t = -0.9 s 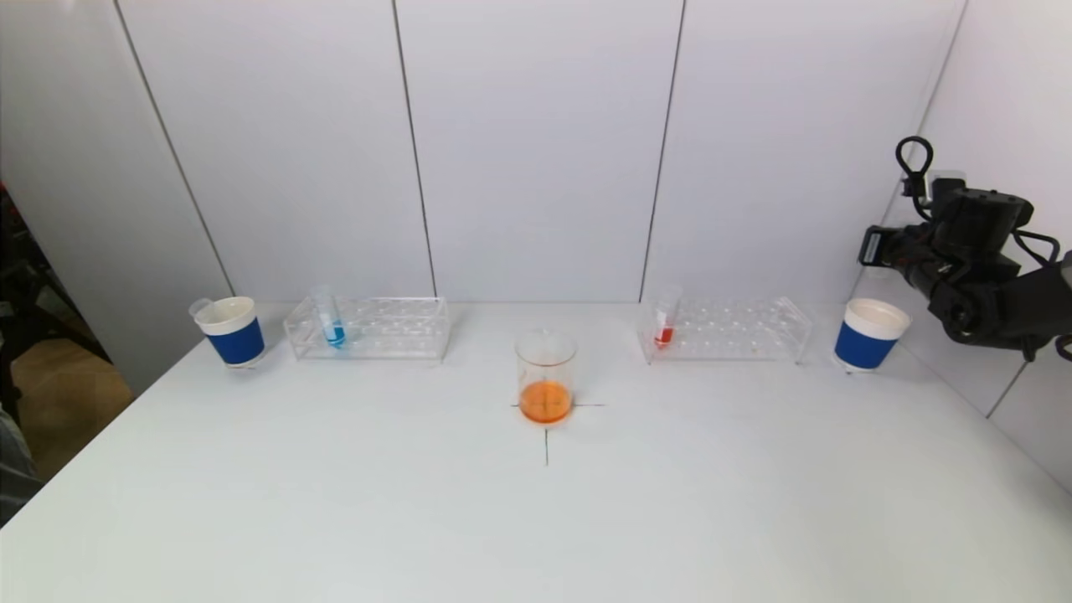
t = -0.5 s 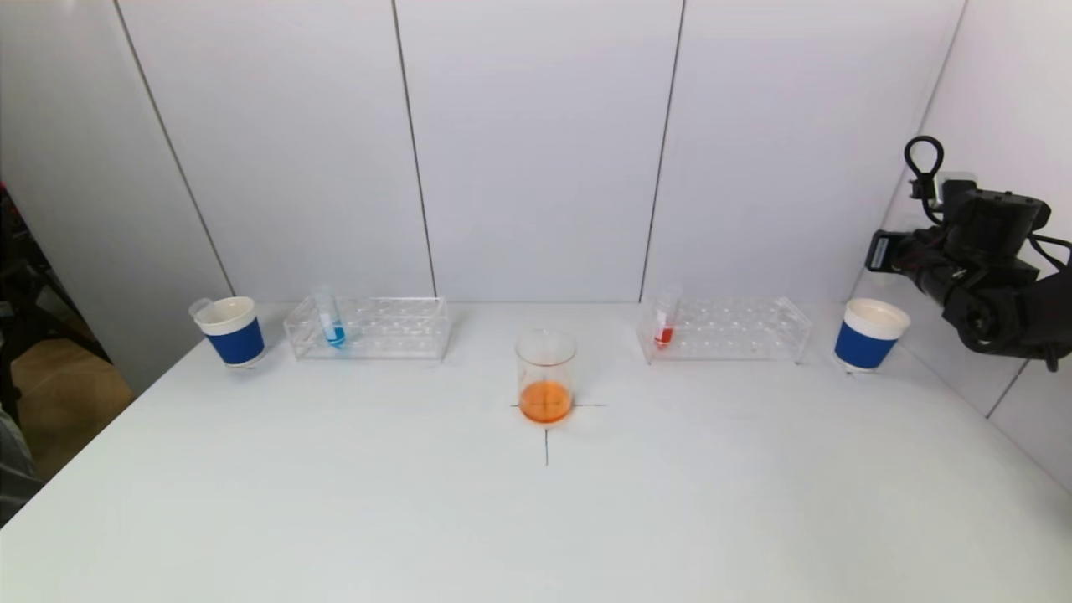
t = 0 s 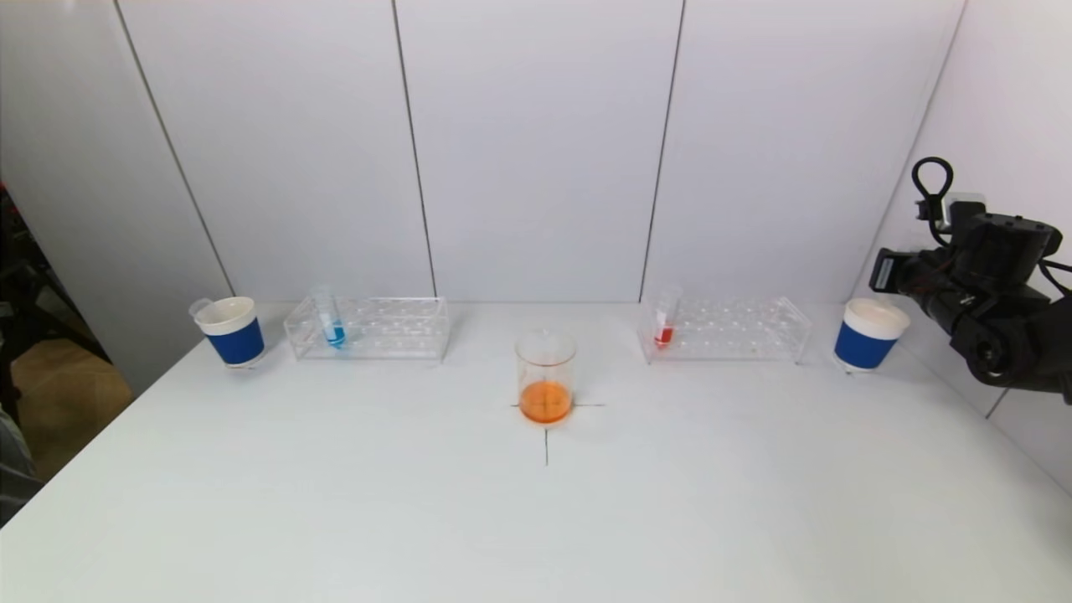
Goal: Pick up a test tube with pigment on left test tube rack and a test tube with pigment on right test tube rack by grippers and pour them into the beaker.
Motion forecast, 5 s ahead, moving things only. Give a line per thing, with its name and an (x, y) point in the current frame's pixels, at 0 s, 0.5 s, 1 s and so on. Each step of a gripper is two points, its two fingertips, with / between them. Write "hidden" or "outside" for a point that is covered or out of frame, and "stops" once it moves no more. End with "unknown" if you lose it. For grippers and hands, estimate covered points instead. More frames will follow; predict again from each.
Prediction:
empty clear test tube: (886, 288) (877, 309) (871, 322) (869, 323) (868, 325) (866, 327) (864, 326) stops
robot's right gripper: (892, 247)/(915, 249) (884, 270)/(907, 272) (878, 283)/(901, 286) (877, 288)/(900, 291) (872, 290)/(900, 293) (853, 286)/(924, 294) (855, 272)/(933, 280) (857, 222)/(949, 227) (923, 230)/(1045, 237) outside outside

